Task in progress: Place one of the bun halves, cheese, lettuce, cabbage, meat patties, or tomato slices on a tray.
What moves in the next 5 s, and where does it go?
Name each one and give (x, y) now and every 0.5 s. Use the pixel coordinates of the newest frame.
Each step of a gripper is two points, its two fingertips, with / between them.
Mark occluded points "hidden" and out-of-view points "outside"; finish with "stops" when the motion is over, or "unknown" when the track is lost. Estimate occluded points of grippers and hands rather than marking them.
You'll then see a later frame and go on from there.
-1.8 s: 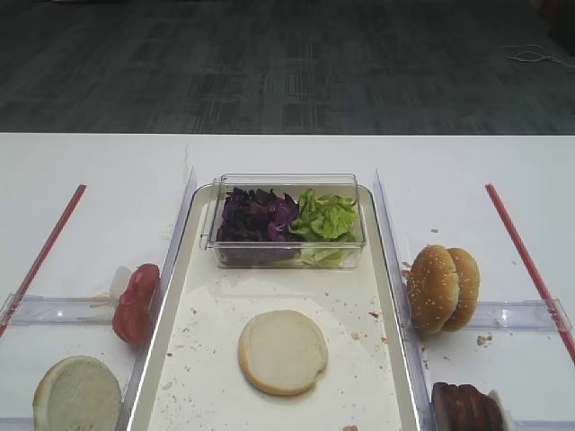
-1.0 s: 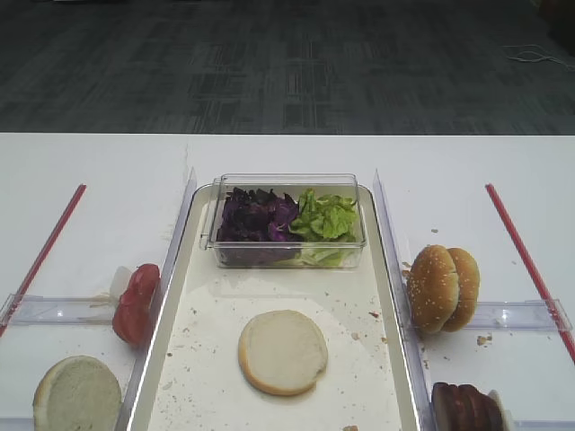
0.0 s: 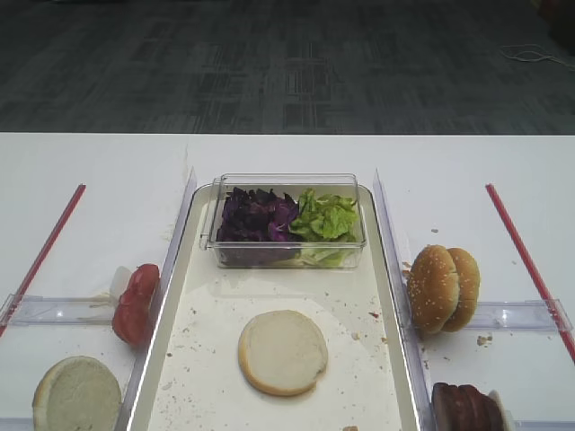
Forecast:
robot's right gripper: outside outside outside outside (526, 214)/outside (509, 189)/(559, 189) (445, 194)/(495, 193) (356, 207)/(404, 202) (310, 204)/(356, 197) (314, 224)/(346, 216) (316, 235)/(344, 228)

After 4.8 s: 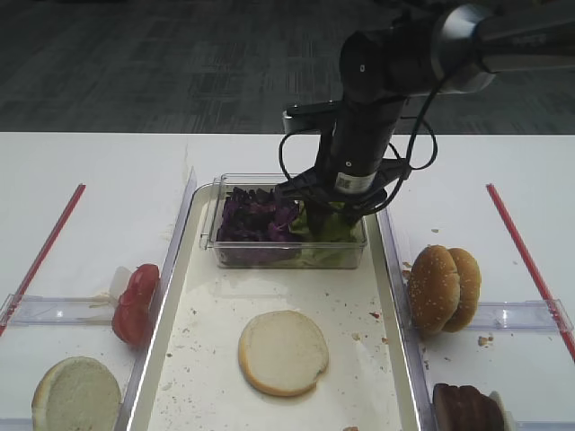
green lettuce leaf: (324, 220) (325, 219) (322, 204) (316, 180) (322, 191) (337, 210) (375, 257) (309, 294) (296, 313) (283, 331) (280, 342)
robot's right gripper: (315, 229)/(345, 221) (330, 233)/(334, 232) (323, 196)/(327, 194) (329, 178)/(334, 177) (327, 180)/(332, 179) (357, 212)/(362, 210) (383, 248)/(388, 246) (303, 295)/(309, 292) (269, 332)/(274, 328) (279, 325)/(284, 321) (283, 332)/(288, 328)

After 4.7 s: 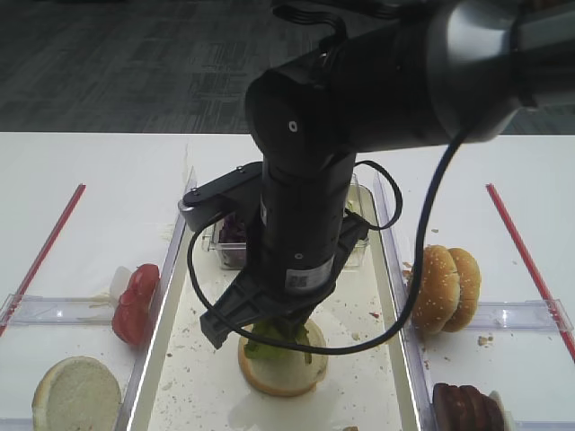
green lettuce leaf: (278, 339) (281, 344) (285, 349) (288, 354) stops
robot's right gripper: (280, 332)/(285, 328) (277, 338)/(295, 322) (258, 353)/(311, 307) (253, 329)/(309, 284) (259, 299)/(317, 255) (339, 235)/(396, 208) (487, 188)/(551, 178) (523, 194)/outside (554, 227)/outside outside outside

